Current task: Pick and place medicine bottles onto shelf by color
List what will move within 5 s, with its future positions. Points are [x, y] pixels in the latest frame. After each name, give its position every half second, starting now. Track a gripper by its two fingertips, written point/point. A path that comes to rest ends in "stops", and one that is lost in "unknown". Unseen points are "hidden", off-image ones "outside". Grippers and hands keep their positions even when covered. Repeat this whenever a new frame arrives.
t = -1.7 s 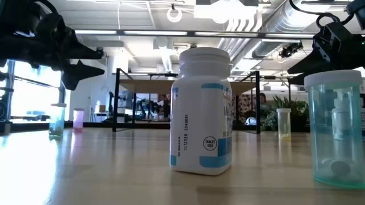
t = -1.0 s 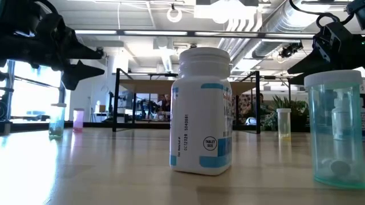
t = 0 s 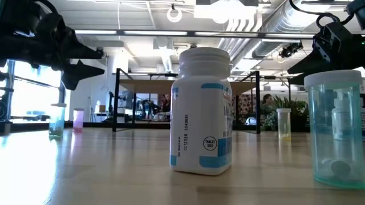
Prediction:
robot's right gripper: [287, 74]/[288, 83] [287, 74]/[288, 83] [284, 63]/[284, 73] [278, 35]/[279, 45] [282, 65]/[280, 69] [289, 91]/[287, 95] [281, 97]/[281, 99] [278, 98]/[282, 103] [277, 108]/[281, 112] [281, 120]/[285, 123] [278, 119]/[282, 121]

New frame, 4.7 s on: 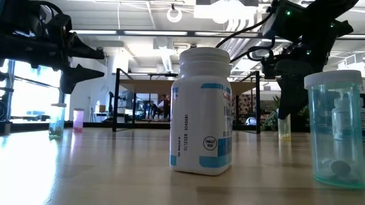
yellow pill vial: [284, 124] [284, 124] [271, 109] [237, 56] [232, 40] [237, 60] [233, 73] [230, 77] stops
robot's left gripper: [104, 74]/[105, 59] [104, 75]/[105, 60] [104, 75]/[105, 60] [104, 75]/[105, 60] [104, 74]/[104, 60] [104, 74]/[104, 60] [104, 75]/[105, 60] [104, 75]/[105, 60] [104, 75]/[105, 60] [104, 75]/[105, 58] [106, 62]/[105, 43]
robot's right gripper: [280, 120]/[284, 122] [278, 119]/[282, 121] [277, 115]/[280, 117] [230, 51]/[234, 54] [229, 37]/[232, 38] [234, 57]/[237, 58] [228, 70]/[230, 70] [225, 77]/[227, 78] [225, 77]/[229, 78] [225, 71]/[230, 72] [228, 52]/[234, 54]

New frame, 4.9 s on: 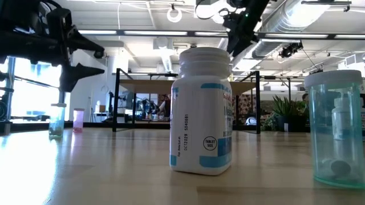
teal pill vial: [57, 120] [57, 120] [57, 120] [57, 120] [57, 120] [57, 120] [57, 120] [57, 120] [75, 100] [122, 53] [143, 48]
robot's left gripper: [105, 70]/[105, 51] [102, 33]/[94, 12] [90, 49]/[81, 35] [79, 83]/[74, 70] [71, 94]/[64, 85] [60, 110]/[53, 106] [61, 116]/[58, 113] [62, 115]/[59, 114] [65, 111]/[63, 109] [132, 42]/[132, 39] [146, 42]/[147, 41]
robot's right gripper: [227, 55]/[233, 57] [230, 46]/[236, 48] [229, 45]/[236, 48] [229, 45]/[236, 48] [229, 45]/[236, 48] [229, 45]/[235, 48] [229, 45]/[235, 48] [229, 45]/[235, 48] [229, 45]/[235, 48] [226, 43]/[232, 47] [227, 43]/[233, 47]

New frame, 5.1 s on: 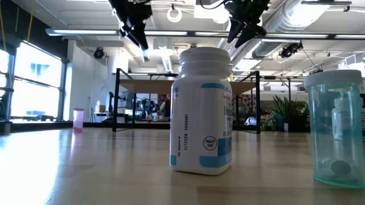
teal pill vial: [145, 54] [143, 72] stops
robot's left gripper: [146, 50]/[147, 50] [144, 69]/[146, 68] [143, 72]/[144, 71] [143, 72]/[145, 71] [149, 61]/[152, 60] [149, 38]/[151, 35] [147, 18]/[145, 8] [128, 0]/outside outside outside outside
robot's right gripper: [228, 44]/[235, 48] [229, 42]/[235, 47] [235, 43]/[242, 48] [248, 39]/[256, 45] [265, 29]/[273, 34] [270, 12]/[278, 21] [249, 3]/[256, 17] outside/[231, 19] outside outside/[198, 10] [225, 9]/[183, 35]

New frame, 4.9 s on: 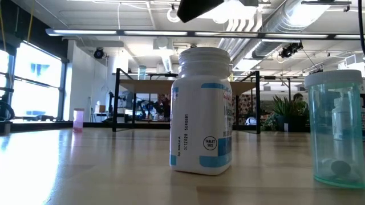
white medicine bottle with blue label: [202, 112] [202, 111] [203, 111] [199, 108] [171, 55] [179, 40] [197, 50] [206, 58] [209, 68] [211, 73] [210, 73]
robot's left gripper: outside outside outside outside outside outside [127, 7]/[129, 1] [127, 14]/[131, 9] [126, 18]/[130, 13] stops
robot's right gripper: outside/[186, 21] [226, 51]/[185, 69] [233, 65]/[190, 81] [216, 69]/[192, 79] [171, 21]/[167, 33] [179, 23]/[183, 29] [196, 40]/[201, 42] [206, 49]/[210, 51] [208, 61]/[212, 63] [209, 68]/[212, 69] [206, 67]/[211, 69]

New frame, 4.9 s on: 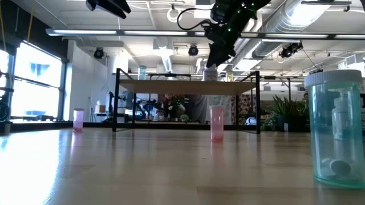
purple pill vial: [78, 120] [78, 120] [78, 120] [78, 120] [78, 120] [78, 120] [77, 120] [80, 108] [89, 78] [105, 62] [130, 66]
robot's left gripper: [127, 18]/[131, 13] [116, 26]/[121, 20] [86, 53]/[96, 49] [66, 84]/[82, 83] [70, 97]/[87, 98] [68, 107]/[84, 110] [72, 111]/[81, 113] [73, 108]/[80, 109] [83, 75]/[88, 76] [107, 42]/[111, 42] [147, 43]/[150, 42]
robot's right gripper: [207, 68]/[211, 70] [204, 54]/[209, 56] [204, 50]/[208, 52] [204, 50]/[208, 52] [204, 50]/[208, 52] [204, 50]/[208, 52] [204, 50]/[208, 52] [204, 49]/[209, 52] [205, 51]/[211, 54] stops

